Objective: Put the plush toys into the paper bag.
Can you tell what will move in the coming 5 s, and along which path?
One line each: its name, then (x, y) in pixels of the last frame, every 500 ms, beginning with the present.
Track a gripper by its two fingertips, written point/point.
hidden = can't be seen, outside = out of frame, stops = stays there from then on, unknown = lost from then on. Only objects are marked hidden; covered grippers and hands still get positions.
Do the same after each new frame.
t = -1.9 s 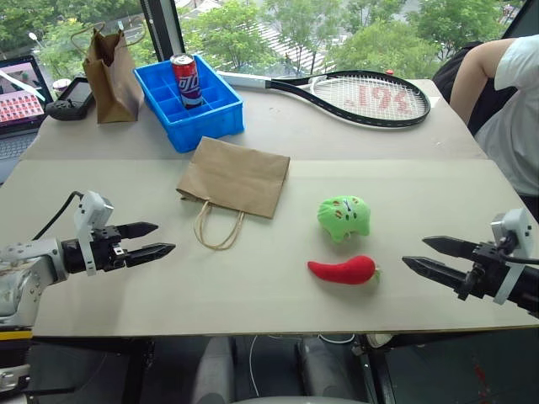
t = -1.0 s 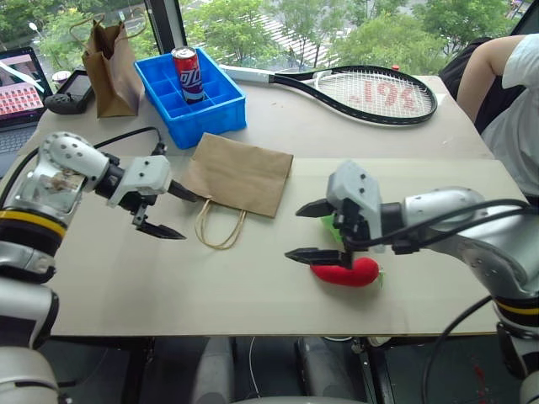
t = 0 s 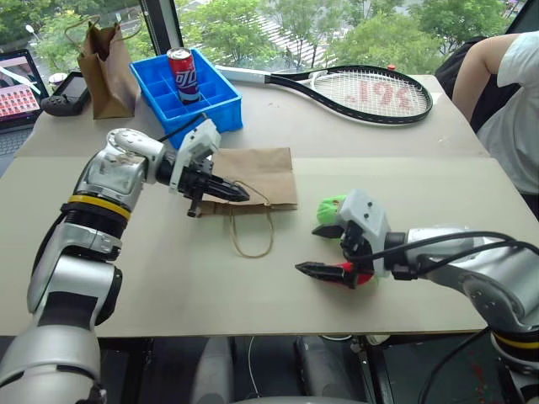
brown paper bag: (248, 183) (255, 201) (251, 198) (251, 183) (249, 177) (247, 176) (249, 175) (254, 177) (254, 183) (254, 193) (254, 192)
green plush toy: (343, 216) (343, 216) (343, 216) (343, 216) (343, 216) (343, 216) (341, 218) (339, 215) (297, 205) (268, 199) (277, 192)
left gripper: (249, 196)/(248, 199) (283, 194)/(281, 197) (278, 170)/(276, 174) (287, 127)/(285, 131) (279, 120)/(276, 124) (270, 131)/(268, 134) (274, 135)/(272, 138) (280, 139)/(279, 143) (296, 146)/(294, 149) (315, 141)/(313, 145) (312, 129)/(310, 132)
right gripper: (312, 232)/(295, 266) (278, 229)/(272, 236) (262, 224)/(261, 228) (255, 220)/(257, 224) (258, 222)/(259, 225) (306, 196)/(290, 213) (341, 192)/(321, 212) (342, 210)/(335, 217) (301, 199)/(294, 205) (263, 198)/(258, 203) (274, 194)/(269, 199)

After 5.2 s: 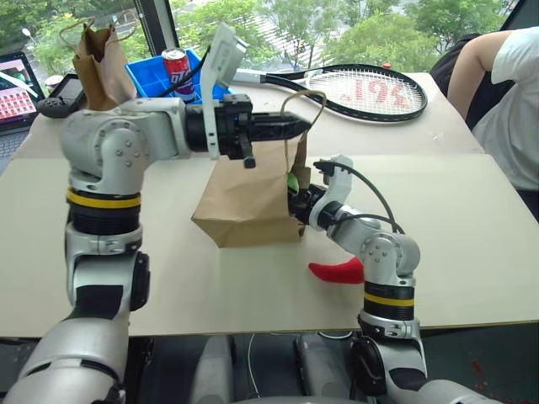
brown paper bag: (253, 191) (247, 187) (238, 189) (227, 187) (229, 185) (229, 186) (226, 188) (222, 188) (214, 187) (218, 191) (219, 192)
green plush toy: (280, 189) hidden hidden hidden (246, 198) (244, 198) (243, 194) hidden hidden hidden (233, 202)
red chili pepper plush: (345, 271) (345, 271) (345, 271) (345, 271) (345, 271) (352, 274) (294, 218) hidden hidden hidden hidden
left gripper: (311, 124)/(309, 127) (313, 122)/(311, 125) (312, 132)/(310, 136) (282, 161)/(280, 164) (277, 153)/(275, 157) (271, 157)/(269, 161) (283, 153)/(281, 157) (286, 151)/(285, 154) (282, 150)/(280, 153) (283, 169)/(281, 173) (283, 171)/(281, 174)
right gripper: (278, 192)/(274, 198) (270, 192)/(264, 201) (252, 196)/(245, 209) (275, 192)/(259, 216) (347, 210)/(330, 241) (357, 262)/(349, 276) (303, 210)/(295, 219) (254, 193)/(247, 203) (229, 189)/(221, 204) (272, 197)/(251, 221) (296, 224)/(279, 247)

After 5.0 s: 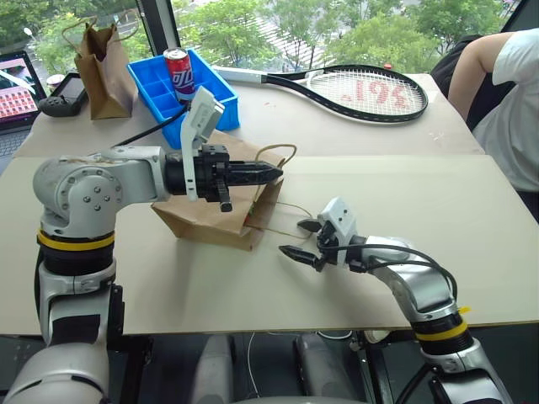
brown paper bag: (219, 192) (227, 182) (242, 191) (250, 202) (250, 202) (252, 202) (261, 200) (269, 199) (273, 199) (271, 211) (268, 223)
green plush toy: (233, 202) (240, 188) (249, 187) (252, 194) (252, 194) (252, 194) hidden hidden hidden hidden hidden
left gripper: (283, 171)/(281, 174) (263, 136)/(262, 139) (248, 130)/(246, 134) (232, 152)/(234, 160) (183, 164)/(197, 192) (219, 208)/(235, 241) (233, 205)/(242, 223) (248, 202)/(248, 205) (234, 185)/(234, 197) (219, 176)/(218, 199) (205, 167)/(203, 202)
right gripper: (296, 224)/(279, 247) (302, 189)/(298, 195) (293, 163)/(292, 168) (301, 147)/(297, 161) (352, 100)/(343, 128) (283, 211)/(282, 214) (272, 217)/(271, 219) (261, 222)/(261, 225) (321, 223)/(321, 225) (359, 223)/(359, 225) (397, 222)/(397, 225)

